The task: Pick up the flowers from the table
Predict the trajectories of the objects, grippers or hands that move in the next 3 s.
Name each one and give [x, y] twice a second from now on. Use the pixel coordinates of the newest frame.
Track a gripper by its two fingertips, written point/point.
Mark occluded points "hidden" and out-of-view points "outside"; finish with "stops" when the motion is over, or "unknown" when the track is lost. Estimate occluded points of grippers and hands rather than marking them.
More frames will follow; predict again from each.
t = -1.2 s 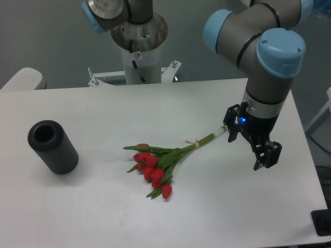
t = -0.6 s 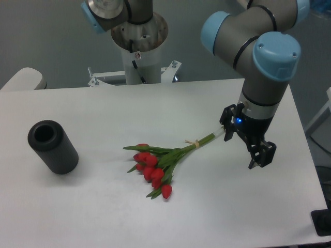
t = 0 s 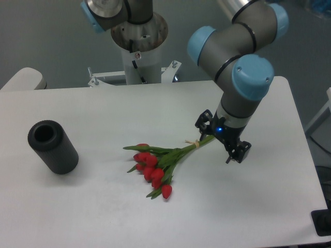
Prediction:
bouquet of red tulips: [167, 160] [167, 160] [167, 160] [167, 160] [167, 161] [168, 167] [169, 173]
gripper: [227, 160]/[202, 140] [204, 158]/[183, 137] [185, 157]/[166, 140] [183, 160]/[164, 144] [180, 162]/[169, 153] [179, 162]/[174, 157] [182, 171]/[178, 167]

